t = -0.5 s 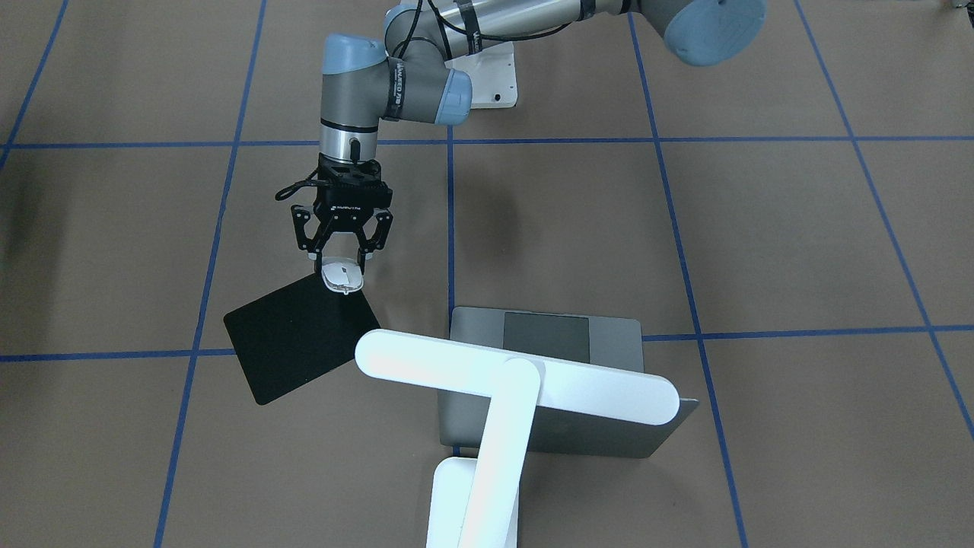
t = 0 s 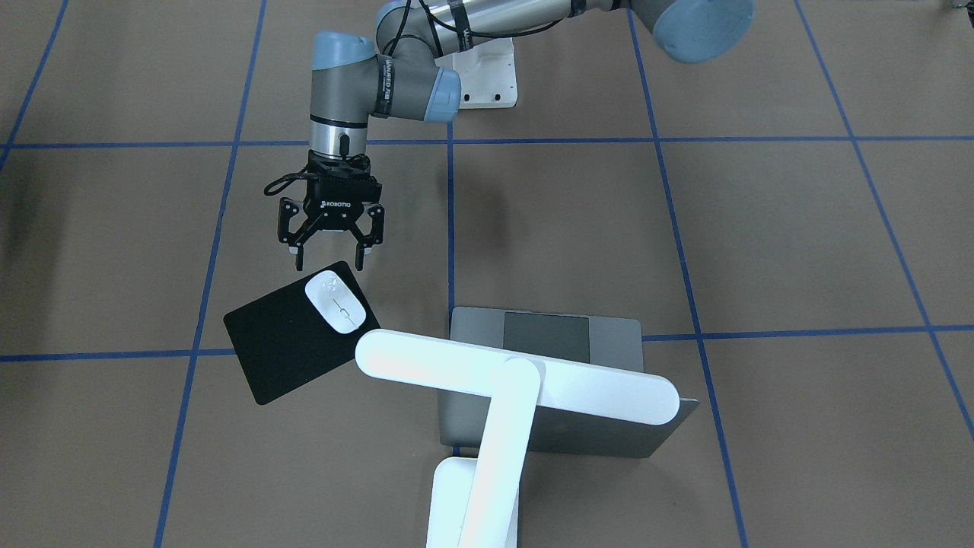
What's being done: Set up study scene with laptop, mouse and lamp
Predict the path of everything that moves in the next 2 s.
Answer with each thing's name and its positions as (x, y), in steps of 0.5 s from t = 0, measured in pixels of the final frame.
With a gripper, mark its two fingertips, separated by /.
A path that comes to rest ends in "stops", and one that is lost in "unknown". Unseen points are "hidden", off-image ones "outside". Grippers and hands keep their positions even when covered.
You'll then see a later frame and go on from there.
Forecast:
robot's left gripper: (355, 271)/(301, 271) (354, 255)/(297, 250) (457, 219)/(400, 215) (572, 237)/(511, 235) (751, 270)/(686, 267)

